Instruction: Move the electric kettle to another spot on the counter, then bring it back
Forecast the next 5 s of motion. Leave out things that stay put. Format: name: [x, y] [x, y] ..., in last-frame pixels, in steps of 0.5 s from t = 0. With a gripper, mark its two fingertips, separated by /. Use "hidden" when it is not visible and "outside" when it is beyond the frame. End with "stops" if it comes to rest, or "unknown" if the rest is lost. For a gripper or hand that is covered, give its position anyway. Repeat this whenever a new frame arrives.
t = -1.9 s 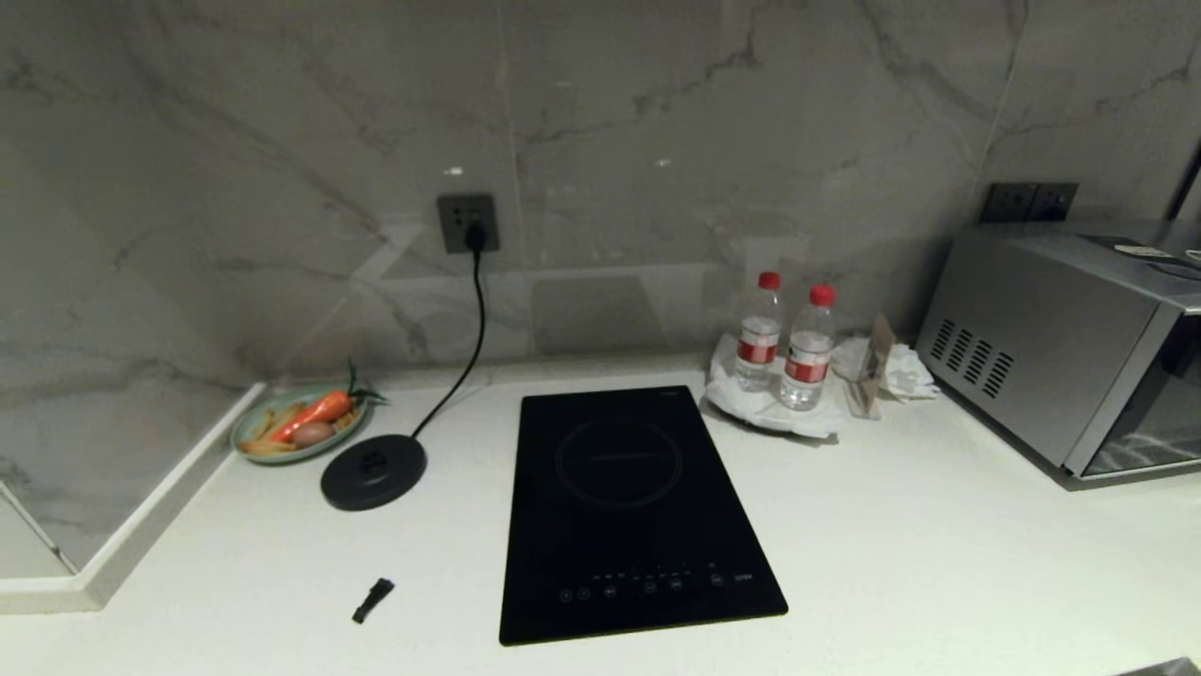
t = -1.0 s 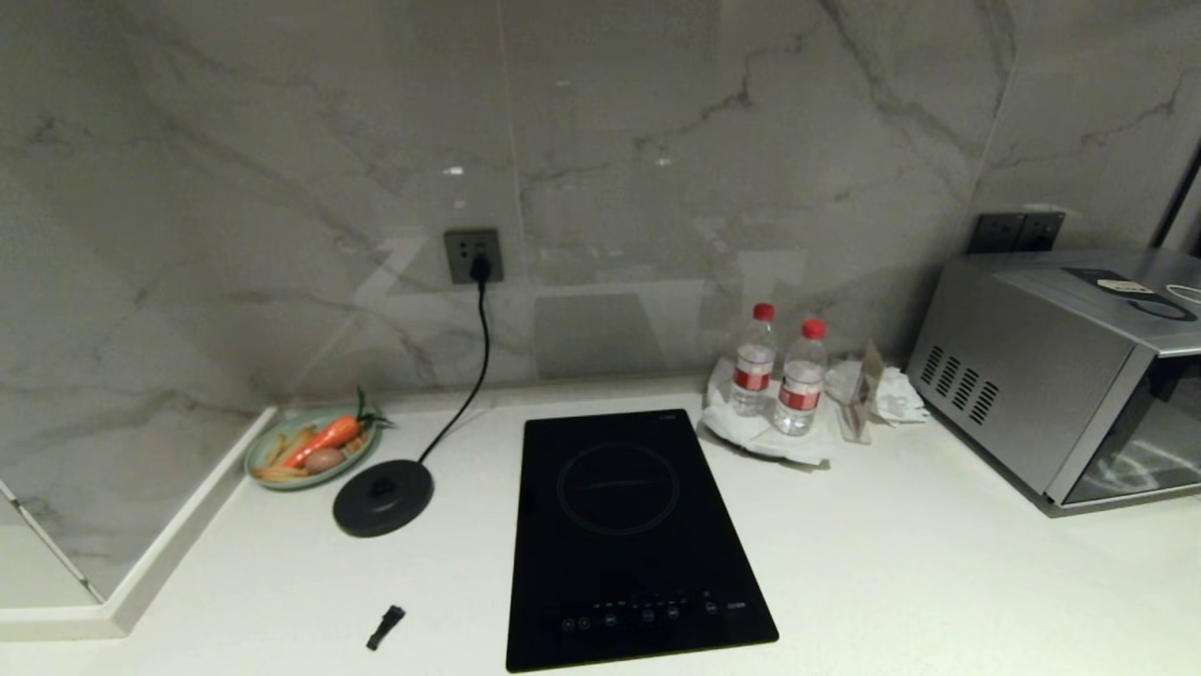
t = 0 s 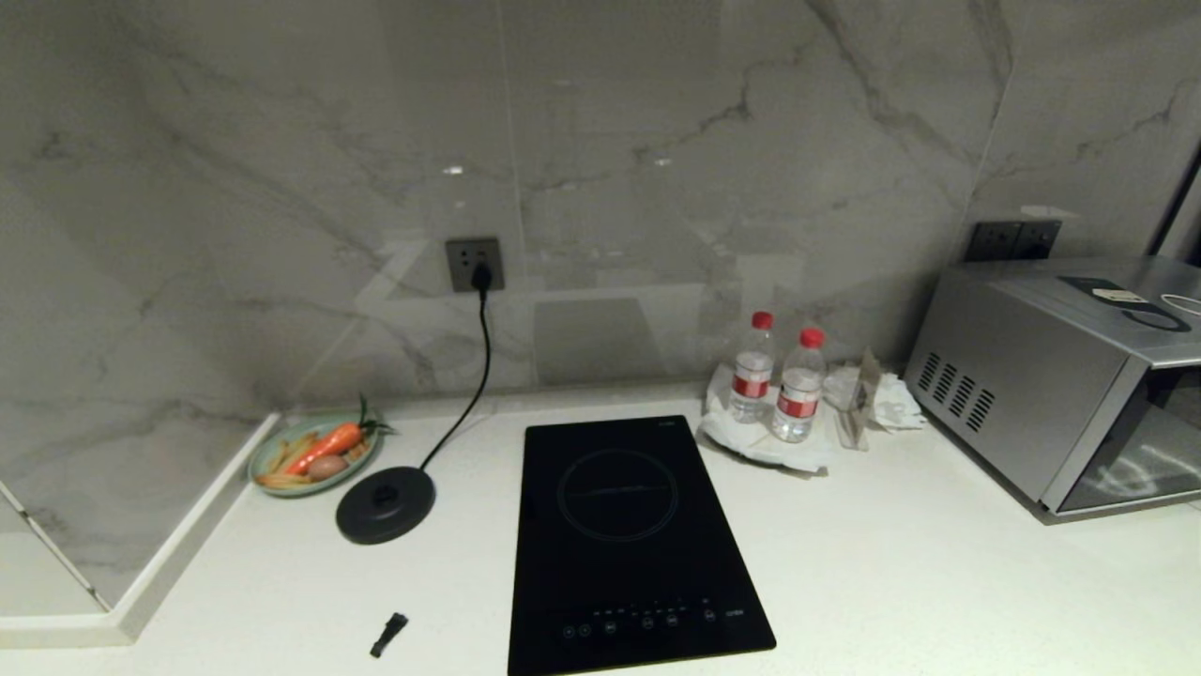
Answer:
black electric kettle: hidden hidden hidden hidden hidden hidden [34, 630] [71, 597] stops
robot's left gripper: outside outside outside outside outside outside outside outside outside [93, 580]/[98, 580] [139, 645]/[144, 644]

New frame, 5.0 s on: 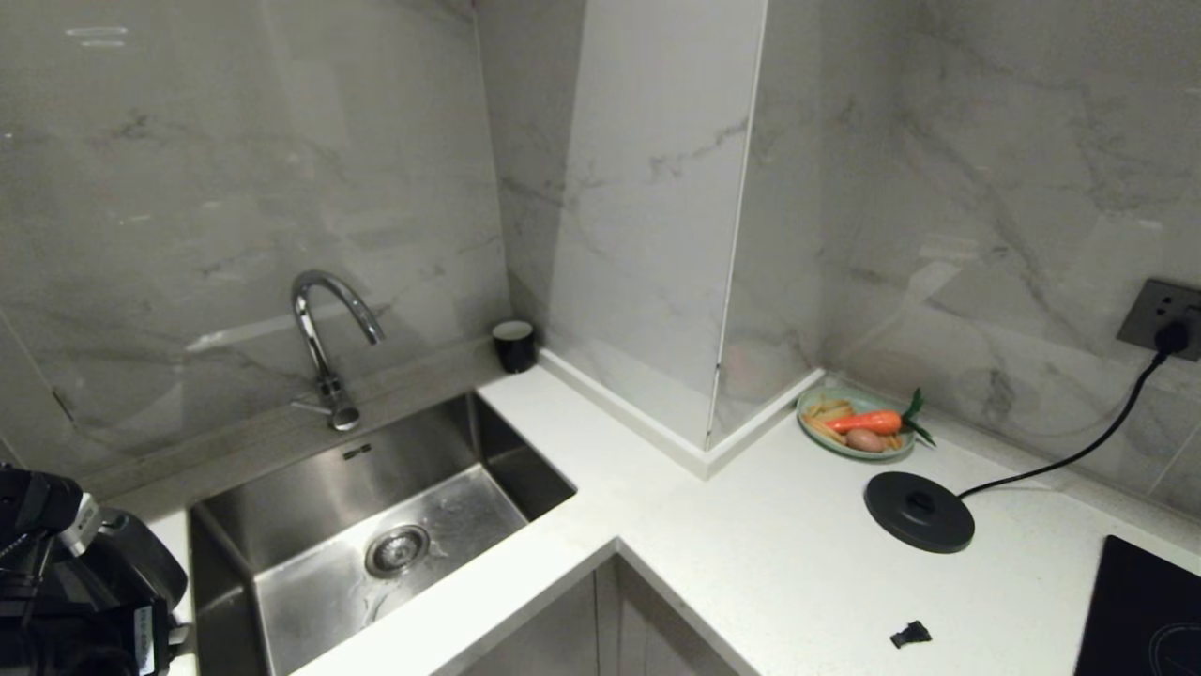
robot's left gripper: [139, 645]/[144, 644] [125, 620]/[202, 593] [113, 610]/[220, 572] [113, 596]/[228, 554] [122, 583]/[237, 541] [122, 564]/[234, 520] [134, 557]/[241, 512] [133, 536]/[235, 491] [127, 540]/[229, 494] [126, 541]/[227, 494] [139, 531]/[205, 500]

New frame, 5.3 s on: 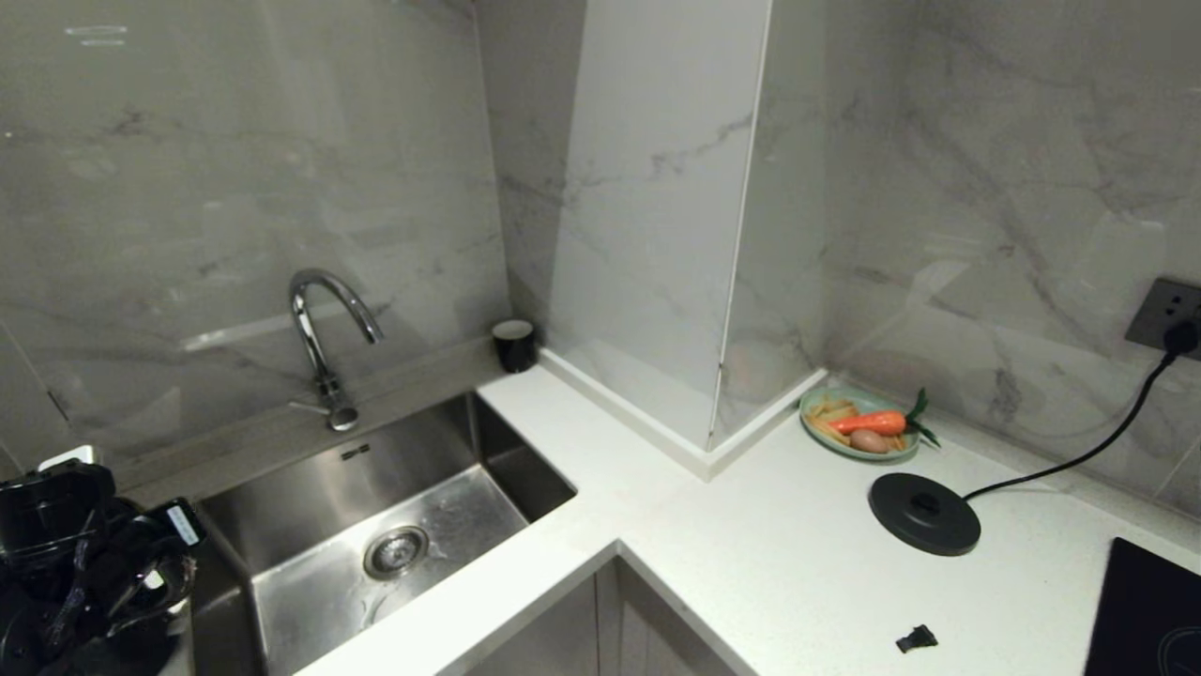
black electric kettle: [71, 597] [74, 587] [79, 573] [85, 557] [90, 545] [92, 545] [93, 546] [96, 547] [106, 550] [138, 555] [207, 548]
robot's left gripper: [156, 523]/[187, 509] [155, 509]/[178, 499] [149, 465]/[174, 456] [171, 436]/[197, 429] [168, 431]/[194, 423] [166, 430]/[193, 422] [166, 429]/[193, 422] [166, 431]/[193, 424] [166, 438]/[193, 431] [212, 441]/[239, 436] [290, 443]/[315, 442]

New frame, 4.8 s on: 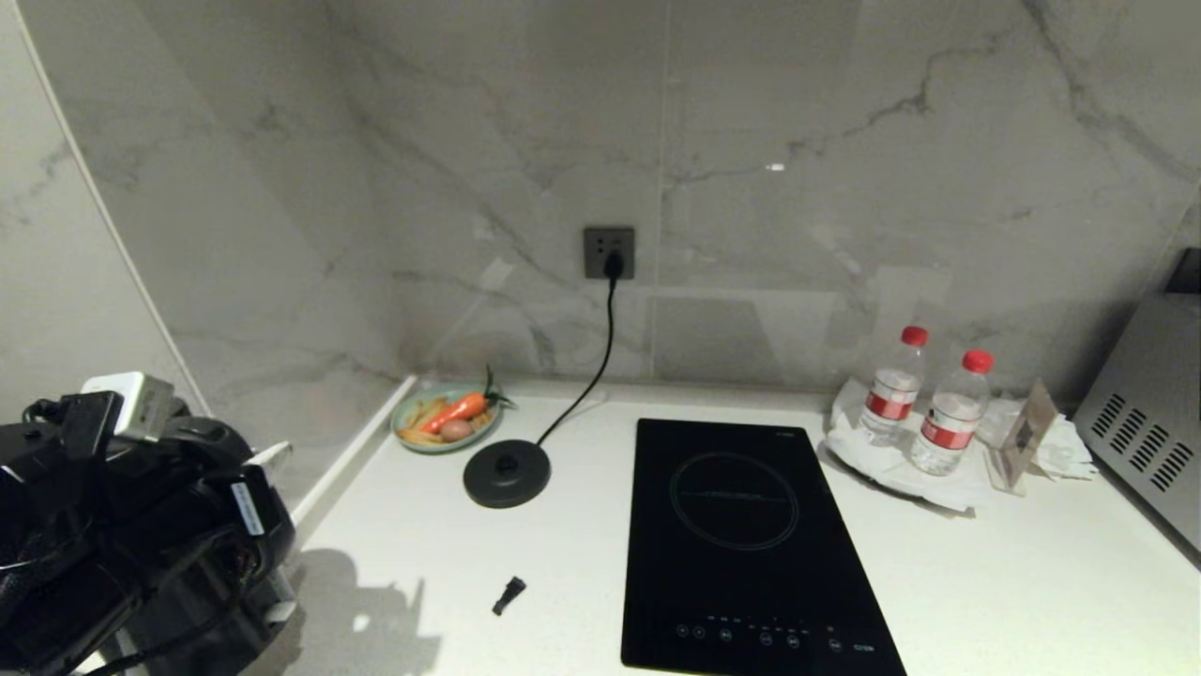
black electric kettle: [176, 558] [252, 534] [310, 520] [326, 498] [343, 476] [396, 449] [463, 428] [485, 419] [496, 430] [497, 438] [501, 441]
robot's left gripper: [257, 445]/[283, 442] [340, 442]/[364, 443] [399, 452]/[423, 458] [401, 457]/[425, 464] [425, 412]/[449, 417] [480, 363]/[503, 366] [527, 349]/[547, 352] [549, 345]/[568, 346] [561, 361]/[578, 363] [560, 382]/[577, 383] [562, 390]/[578, 392]

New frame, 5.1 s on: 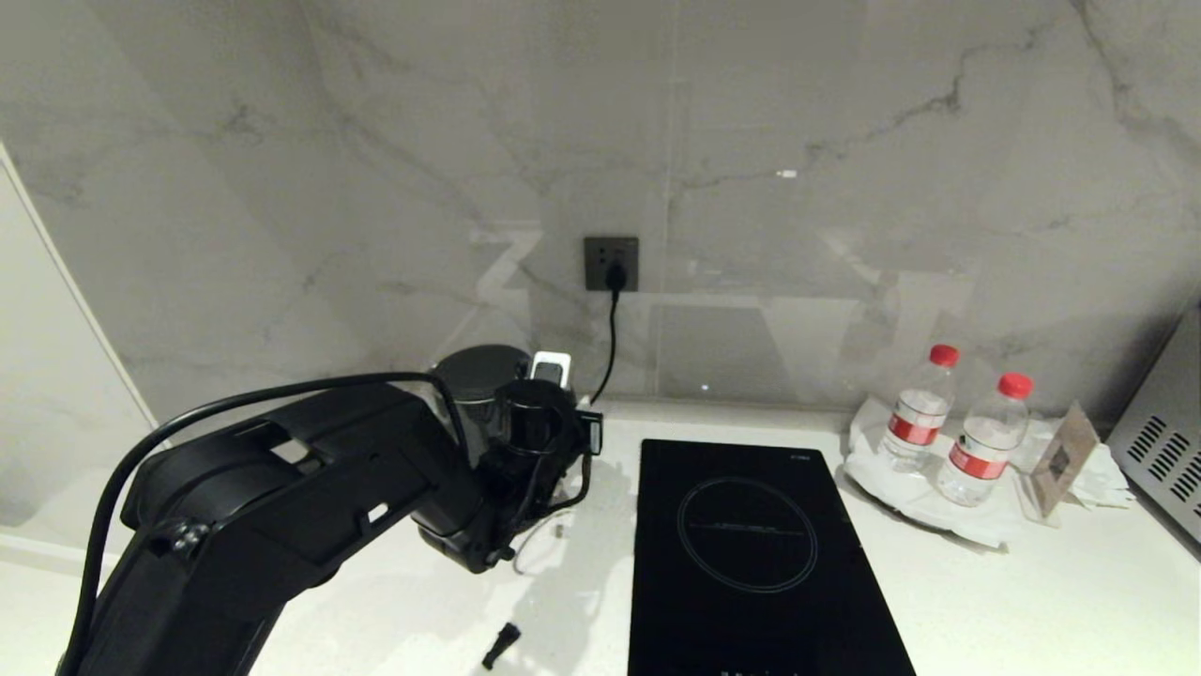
robot's left gripper: [562, 392]/[578, 393] [564, 400]/[589, 402] [553, 393]/[609, 398] [536, 418]/[605, 427] [529, 439]/[606, 452] [525, 456]/[606, 473] [545, 465]/[585, 473] [533, 488]/[536, 489] [452, 444]/[456, 444] [213, 404]/[217, 404] outside

